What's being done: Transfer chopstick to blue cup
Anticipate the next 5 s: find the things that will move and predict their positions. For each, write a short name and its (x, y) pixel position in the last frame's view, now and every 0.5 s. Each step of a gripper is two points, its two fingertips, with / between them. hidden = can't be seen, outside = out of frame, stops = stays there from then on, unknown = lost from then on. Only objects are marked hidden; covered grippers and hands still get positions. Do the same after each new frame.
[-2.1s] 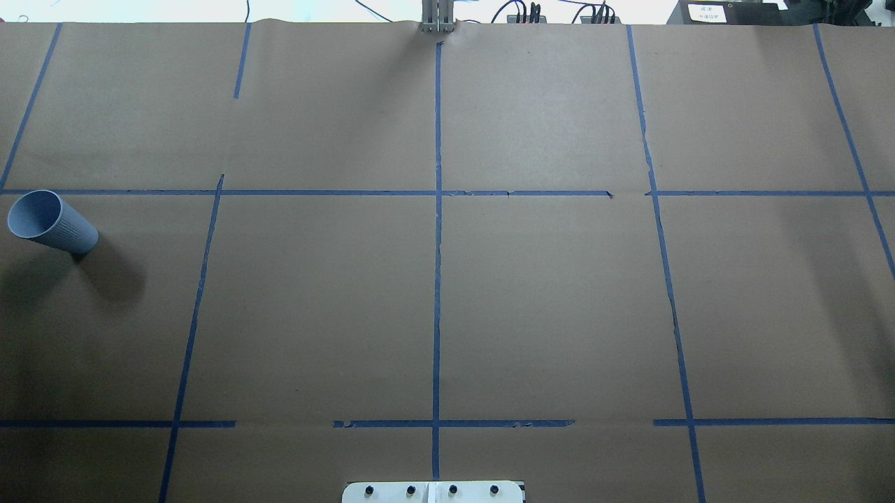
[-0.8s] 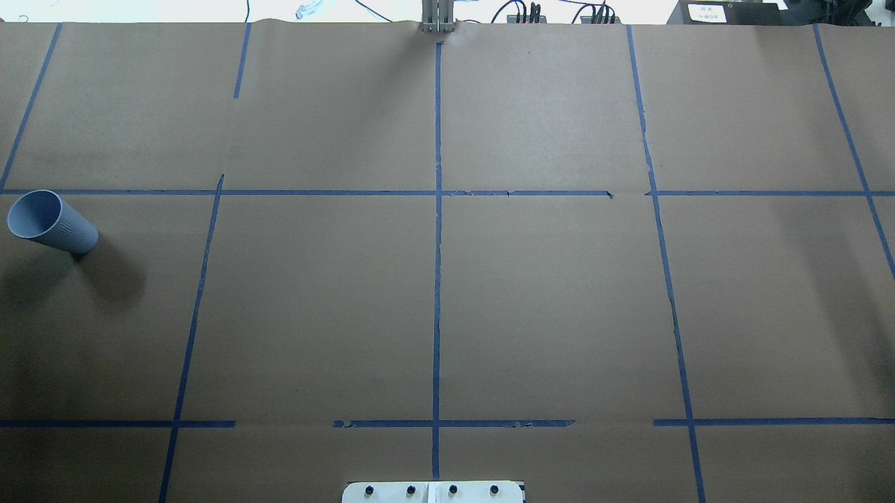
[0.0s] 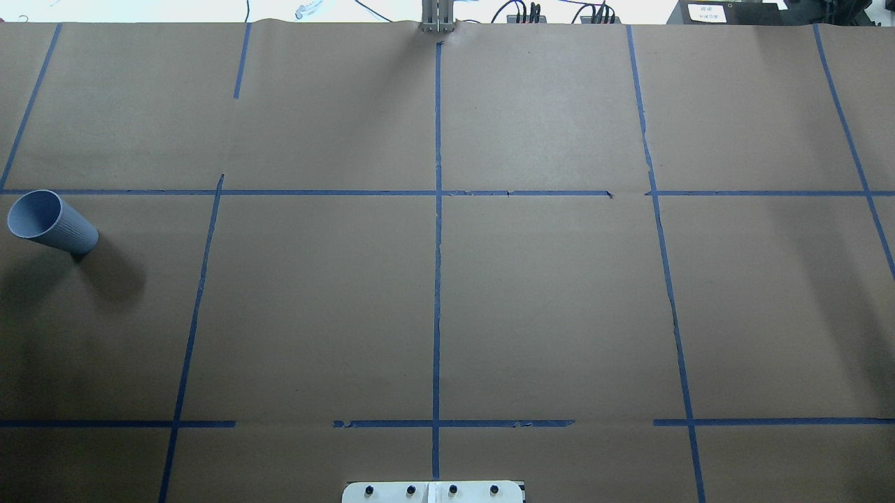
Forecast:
blue cup: (53, 222) (53, 222) (53, 222) (73, 214) (171, 180) (288, 205) (406, 231) (425, 239) (427, 245) stops
robot's left gripper: outside outside outside/(29, 215) (21, 222)/(53, 225) (163, 186)/(165, 186) (343, 189)/(345, 189) (402, 237)/(404, 237) (409, 256)/(415, 255) (393, 234)/(432, 225) (303, 142)/(359, 119) (260, 126)/(314, 101)

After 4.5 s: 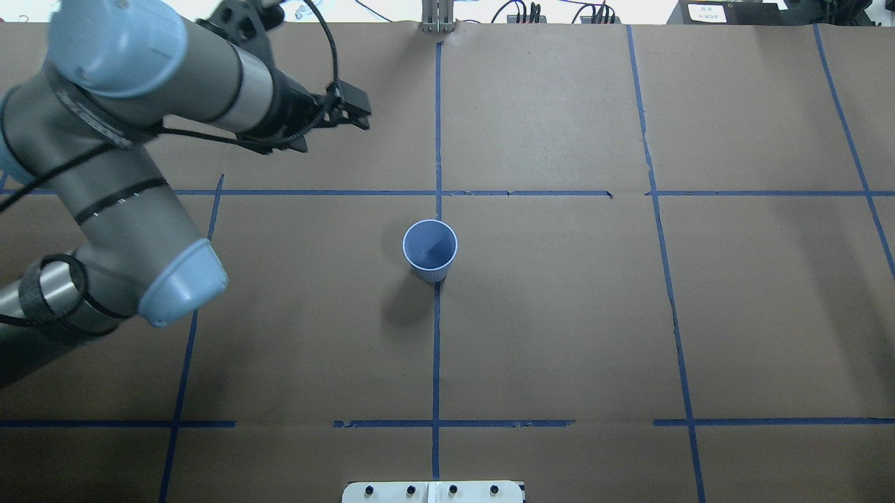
robot's left gripper: (307, 145)/(363, 123) (261, 125)/(315, 100) (257, 127)/(311, 101) (256, 127)/(310, 102) (256, 128)/(309, 103) (256, 128)/(309, 103) (257, 127)/(311, 101) (257, 127)/(311, 101) (253, 130)/(306, 104) (245, 133)/(298, 108) (242, 132)/(296, 107)
robot's right gripper: outside outside outside outside outside outside outside outside outside (765, 13)/(769, 15) (532, 69)/(537, 71)

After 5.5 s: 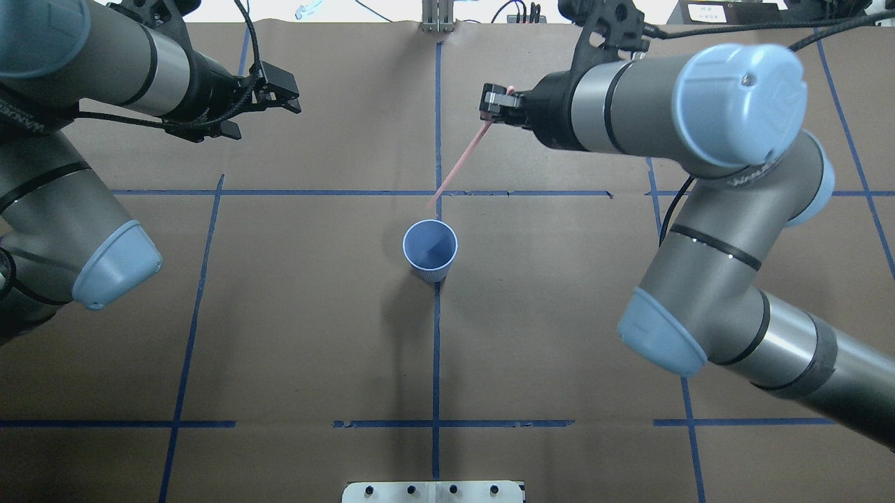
pink chopstick: (470, 148) (463, 199) (453, 241) (450, 234) stops
robot's left gripper: (242, 133)/(296, 108) (242, 132)/(296, 108) (242, 133)/(295, 107) (222, 142)/(276, 121) (121, 164)/(179, 165) outside/(14, 159) outside outside outside outside outside
robot's right gripper: (484, 110)/(489, 112) (473, 169)/(479, 169) (456, 209)/(466, 210) (463, 179)/(515, 183) (657, 131)/(720, 128) outside outside outside outside outside outside

